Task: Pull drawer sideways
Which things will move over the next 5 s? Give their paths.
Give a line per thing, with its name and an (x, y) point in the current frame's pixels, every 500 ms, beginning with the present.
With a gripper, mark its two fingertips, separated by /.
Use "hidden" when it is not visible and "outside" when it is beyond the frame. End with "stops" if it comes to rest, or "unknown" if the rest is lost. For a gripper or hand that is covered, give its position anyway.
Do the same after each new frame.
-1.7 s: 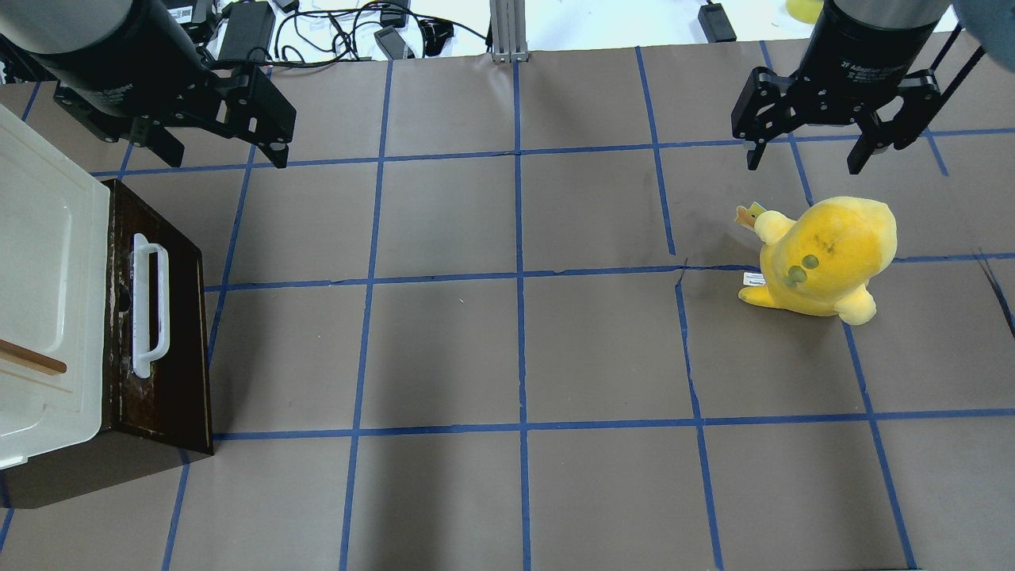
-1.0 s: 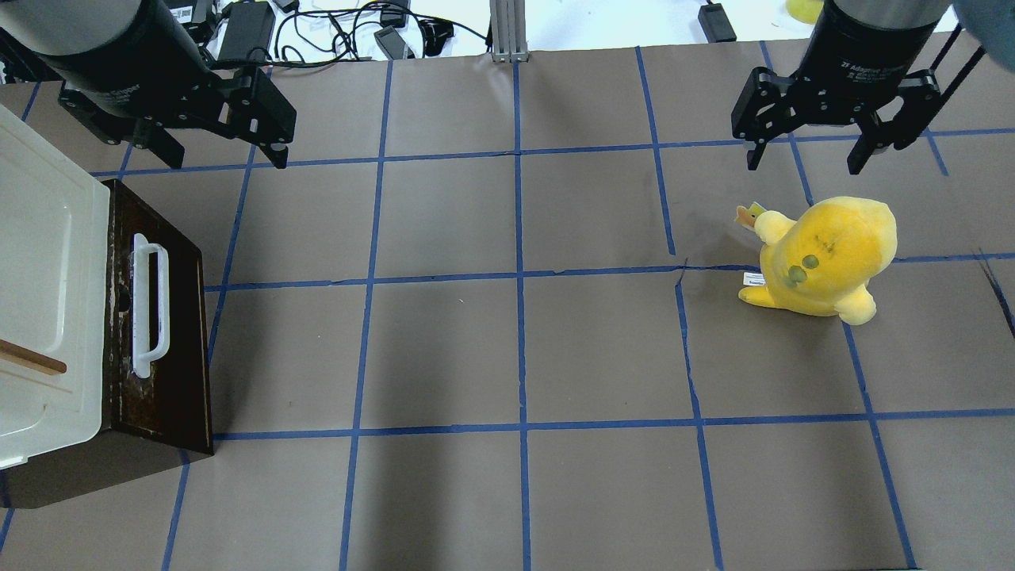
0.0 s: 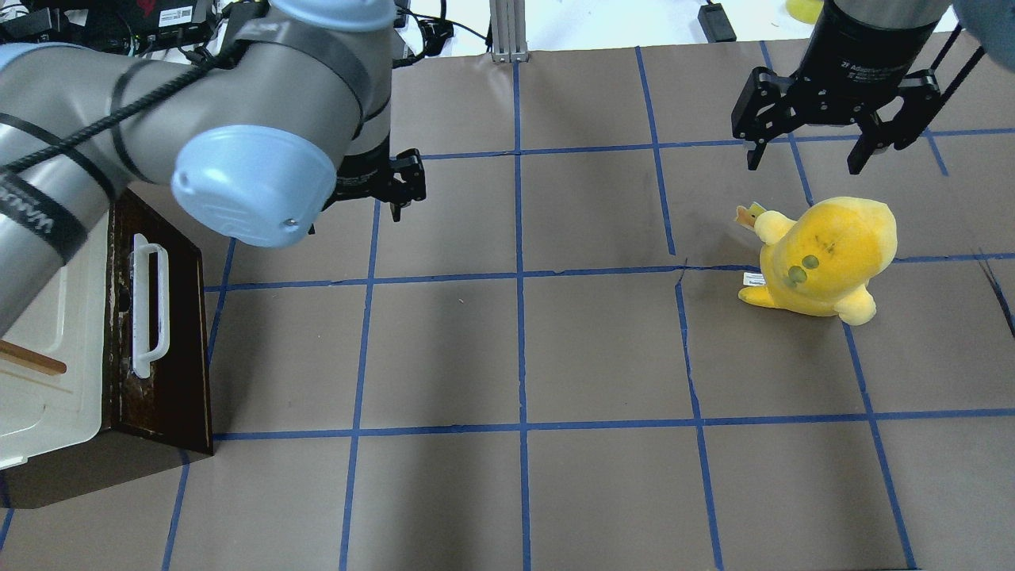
robot's left gripper: (311, 226)/(387, 214) (286, 258)/(355, 261) (213, 275)/(278, 290) (170, 274)/(230, 296) (167, 258)/(217, 289) (142, 270)/(192, 304) (131, 264)/(176, 300) (131, 270)/(168, 297) (136, 277)/(160, 294) (142, 281)/(156, 291) (145, 282)/(158, 291)

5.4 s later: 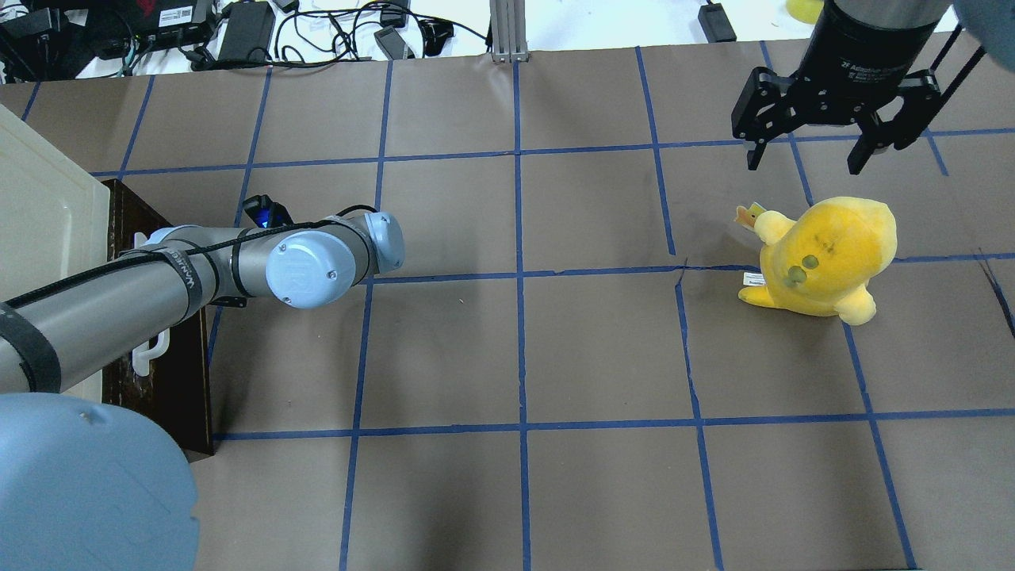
dark wooden drawer with white handle: (98, 332) (101, 330) (106, 327) (111, 324) (120, 322) (129, 319) (142, 314) (148, 312) (154, 309) (158, 308) (162, 308)
robot's left gripper: (148, 283)/(158, 291) (152, 283)/(162, 290) (160, 277)/(170, 284) (164, 273)/(174, 281) (174, 274)/(183, 281) (185, 269)/(195, 276) (199, 265)/(208, 273) (204, 259)/(214, 266) (213, 256)/(223, 264) (220, 254)/(229, 262) (225, 250)/(235, 258)

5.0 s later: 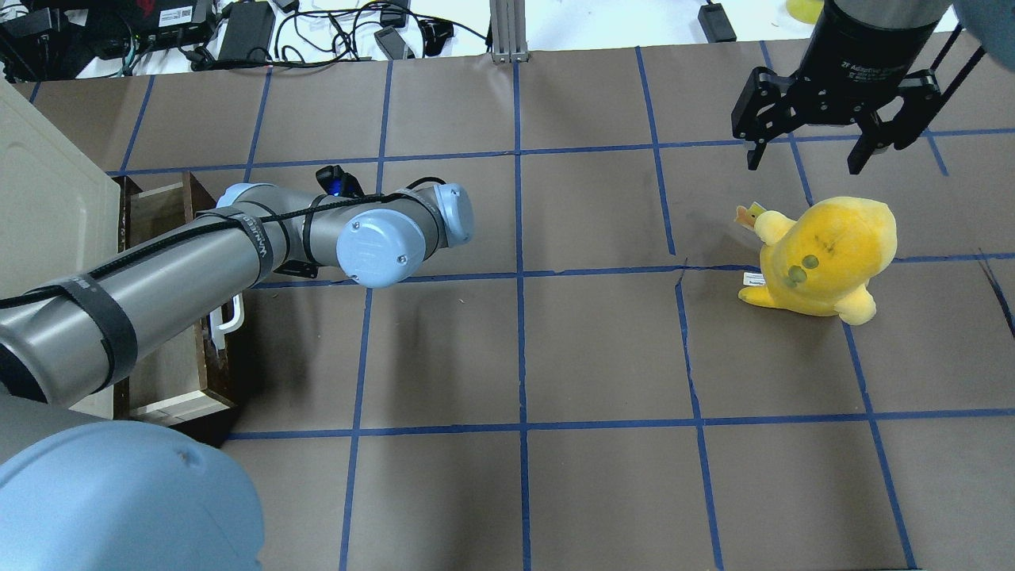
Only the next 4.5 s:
robot's left gripper: (224, 250)/(234, 258) (233, 251)/(242, 259) (241, 246)/(250, 254) (246, 246)/(253, 251) (276, 238)/(308, 259) (304, 187)/(349, 207) (254, 152)/(302, 168) (237, 164)/(278, 177) (222, 165)/(282, 184) (188, 167)/(273, 174)

